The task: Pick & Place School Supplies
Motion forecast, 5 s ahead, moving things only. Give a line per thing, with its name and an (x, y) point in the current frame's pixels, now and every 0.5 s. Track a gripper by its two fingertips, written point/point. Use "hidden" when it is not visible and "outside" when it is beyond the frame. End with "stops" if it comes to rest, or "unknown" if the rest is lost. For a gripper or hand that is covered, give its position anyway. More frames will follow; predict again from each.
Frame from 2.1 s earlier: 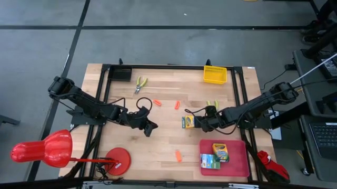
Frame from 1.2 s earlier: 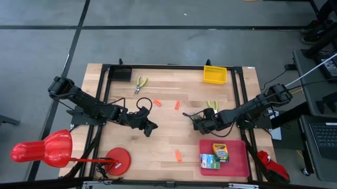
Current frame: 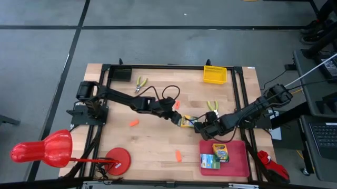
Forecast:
robot's left gripper: (179, 116)/(182, 118) (173, 118)/(175, 119) (169, 117)/(171, 118) (167, 117)/(169, 119) (177, 119)/(180, 120) (176, 116)/(179, 117) (176, 120)/(179, 122) (178, 118)/(181, 119) (182, 121)/(184, 121) (182, 121)/(182, 121) (185, 120)/(185, 120)
robot's right gripper: (203, 127)/(203, 127) (199, 122)/(199, 122) stops

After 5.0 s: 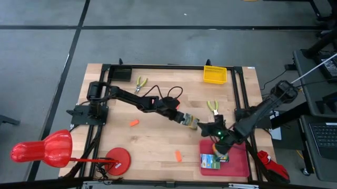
yellow and green crayon box: (190, 121) (195, 124) (207, 136) (217, 153) (227, 162) (215, 153) (213, 150) stops
robot's left gripper: (185, 120)/(185, 120) (192, 124)/(192, 124) (204, 137)/(204, 137) (214, 154)/(214, 154) (225, 162)/(225, 162) (218, 156)/(220, 158) (217, 150)/(219, 152) (190, 121)/(192, 125) (150, 96)/(153, 99) (151, 107)/(155, 110) (160, 98)/(160, 104)
robot's right gripper: (198, 123)/(198, 123) (207, 112)/(208, 112) (211, 111)/(211, 111) (212, 113)/(212, 112) (213, 114)/(213, 113) (213, 116)/(213, 115) (214, 116)/(214, 116) (213, 123)/(213, 122) (209, 133)/(210, 132) (205, 122)/(205, 121) (198, 115)/(199, 114)

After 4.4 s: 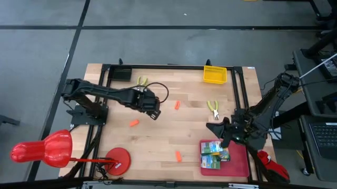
orange eraser: hidden hidden (157, 103) hidden hidden hidden hidden (123, 70) (121, 74) hidden (120, 76)
robot's left gripper: (149, 106)/(152, 109) (159, 98)/(161, 104) (158, 96)/(155, 102) (159, 100)/(156, 106) (158, 102)/(157, 105) (160, 85)/(160, 87) (136, 64)/(137, 65) (125, 65)/(126, 66) (120, 73)/(124, 75) (134, 87)/(138, 90) (133, 112)/(135, 117)
robot's right gripper: (207, 125)/(207, 124) (199, 116)/(199, 115) (198, 112)/(198, 112) (198, 112)/(198, 111) (198, 112)/(198, 112) (198, 112)/(198, 112) (198, 111)/(198, 110) (198, 108)/(198, 108) stops

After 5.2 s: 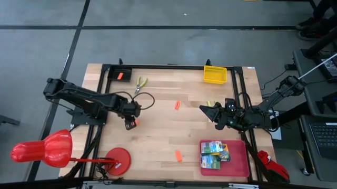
orange eraser: (134, 123) (134, 123) hidden hidden hidden hidden hidden hidden (124, 76) (124, 76) hidden
robot's left gripper: (131, 115)/(133, 120) (133, 120)/(134, 126) (134, 122)/(135, 127) (135, 118)/(137, 122) (137, 114)/(138, 115) (133, 77)/(134, 77) (121, 68)/(122, 68) (125, 73)/(127, 73) (151, 84)/(153, 85) (170, 107)/(170, 108) (177, 101)/(179, 102)

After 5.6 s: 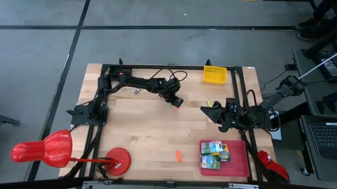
orange eraser: (177, 105) (177, 105) (177, 105) (177, 105) (177, 105) hidden hidden hidden (157, 88) hidden hidden
robot's left gripper: (176, 104)/(178, 105) (177, 104)/(179, 106) (170, 103)/(172, 104) (174, 105)/(176, 106) (176, 101)/(179, 104) (175, 103)/(179, 107) (173, 104)/(175, 105) (164, 91)/(166, 92) (139, 74)/(141, 75) (124, 72)/(126, 73) (125, 71)/(128, 72)

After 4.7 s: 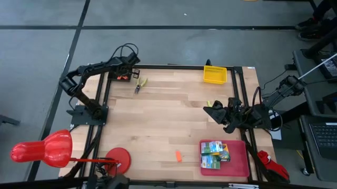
robot's left gripper: (125, 72)/(127, 73) (125, 71)/(129, 72) (135, 75)/(138, 77) (164, 124)/(164, 128) (169, 136)/(167, 140) (174, 146)/(171, 151) (177, 149)/(173, 154) (179, 151)/(175, 156) (179, 153)/(175, 157) stops
robot's right gripper: (204, 109)/(204, 108) (204, 106)/(204, 106) (205, 106)/(204, 105) (205, 106)/(204, 106) (206, 112)/(205, 111) (207, 119)/(206, 118) (206, 117)/(205, 116) stops

